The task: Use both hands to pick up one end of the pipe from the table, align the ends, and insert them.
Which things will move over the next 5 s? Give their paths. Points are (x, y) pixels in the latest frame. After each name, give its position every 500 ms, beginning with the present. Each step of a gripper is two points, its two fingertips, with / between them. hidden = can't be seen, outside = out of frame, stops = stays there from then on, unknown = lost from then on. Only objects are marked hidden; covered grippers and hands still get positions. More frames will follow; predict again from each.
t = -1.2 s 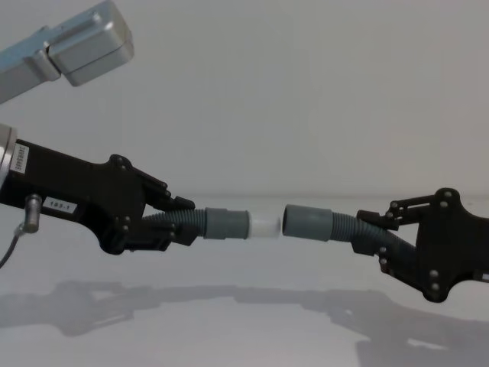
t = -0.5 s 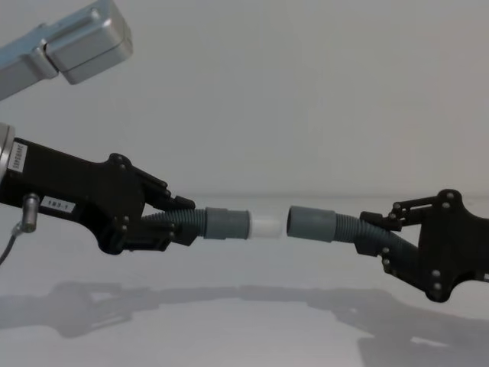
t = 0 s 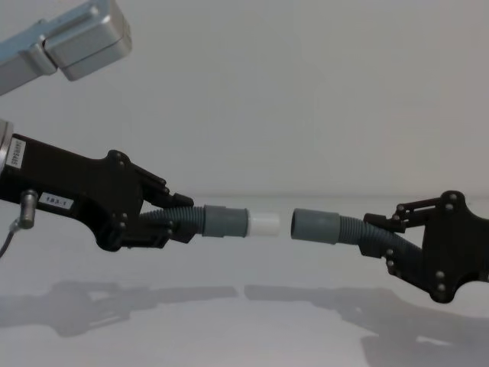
gray corrugated pipe with white connector: (206, 221) (209, 221) (213, 220) (215, 221) (217, 222) (218, 220) (218, 220) (219, 222) (222, 225) (224, 227) (225, 228)
gray corrugated pipe with socket: (360, 233) (357, 233) (355, 232) (351, 232) (347, 231) (345, 231) (343, 229) (341, 228) (341, 226) stops
robot's left gripper: (193, 210)/(196, 230) (196, 209)/(198, 229) (200, 209)/(203, 228) (203, 210)/(206, 229) (206, 209)/(209, 228) (205, 207)/(208, 226) (204, 207)/(208, 226) (208, 212)/(211, 231) (212, 217)/(215, 236) (214, 219)/(217, 238) (215, 220)/(218, 239)
robot's right gripper: (358, 244)/(362, 226) (356, 245)/(360, 228) (353, 244)/(357, 227) (349, 241)/(352, 224) (346, 242)/(350, 224) (345, 242)/(349, 224) (344, 240)/(347, 223) (341, 238)/(345, 220) (341, 237)/(344, 219) stops

